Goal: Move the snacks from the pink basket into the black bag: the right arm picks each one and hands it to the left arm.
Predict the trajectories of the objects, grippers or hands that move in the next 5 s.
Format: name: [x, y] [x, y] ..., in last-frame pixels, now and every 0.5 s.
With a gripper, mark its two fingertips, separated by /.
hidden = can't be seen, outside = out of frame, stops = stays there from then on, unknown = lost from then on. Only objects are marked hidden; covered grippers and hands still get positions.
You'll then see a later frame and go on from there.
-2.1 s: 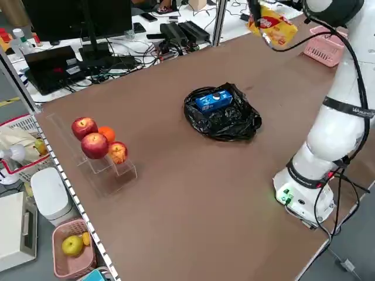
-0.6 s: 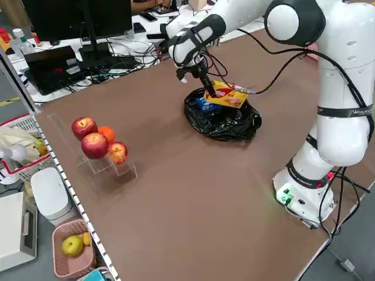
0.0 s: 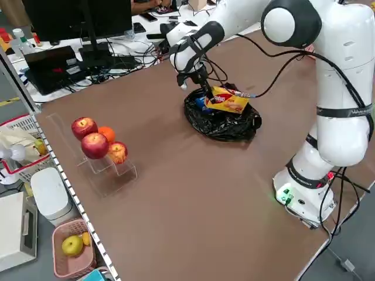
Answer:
yellow snack packet: [227, 100] [226, 103] [225, 106] stops
black robot gripper: [212, 103]/[215, 98] [207, 86]/[213, 78] [202, 70]/[210, 57] [217, 57]/[227, 43] [263, 51]/[272, 40] [310, 45]/[318, 37] [328, 43]/[336, 37] [329, 42]/[337, 37] [331, 41]/[338, 37] stops

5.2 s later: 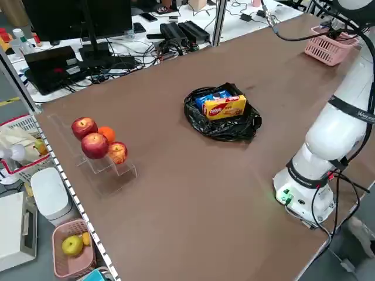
teal snack packet: hidden hidden hidden hidden hidden hidden [334, 40] [334, 33] [334, 26] [329, 22] [325, 18]
black robot gripper: [333, 43]/[339, 39] [332, 43]/[339, 39] [332, 43]/[338, 40] [331, 43]/[338, 40] [330, 42]/[336, 39] [330, 41]/[334, 38] [329, 39]/[333, 36] [329, 34]/[332, 31] [328, 29]/[331, 25] [324, 24]/[327, 21] [319, 20]/[322, 16]

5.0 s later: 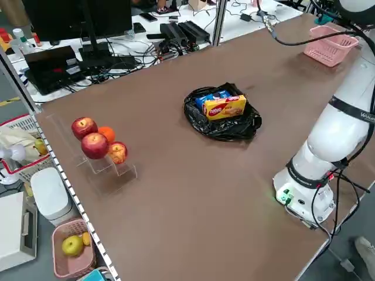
teal snack packet: [325, 18] [316, 15] [307, 11] [300, 7] [298, 6] [297, 6] [295, 5] [296, 5] [282, 10] [265, 15] [243, 38]
black robot gripper: [319, 20]/[322, 16] [313, 13]/[316, 11] [307, 6]/[311, 5] [299, 2]/[303, 2] [298, 2]/[301, 2] [296, 2]/[300, 2] [294, 2]/[298, 2] [295, 2]/[299, 2] [281, 6]/[285, 5] [264, 11]/[267, 9] [240, 34]/[243, 31]

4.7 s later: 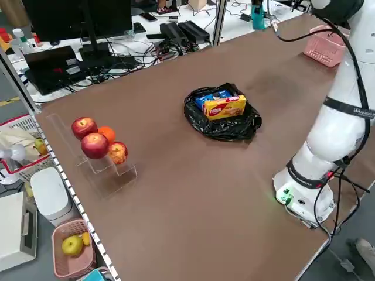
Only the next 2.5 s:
teal snack packet: [258, 17] [233, 52] [229, 70] [226, 87] [224, 94] [224, 94]
black robot gripper: [257, 13]/[260, 11] [229, 48]/[233, 45] [226, 63]/[232, 58] [224, 77]/[232, 71] [217, 66]/[227, 59] [207, 39]/[219, 30]

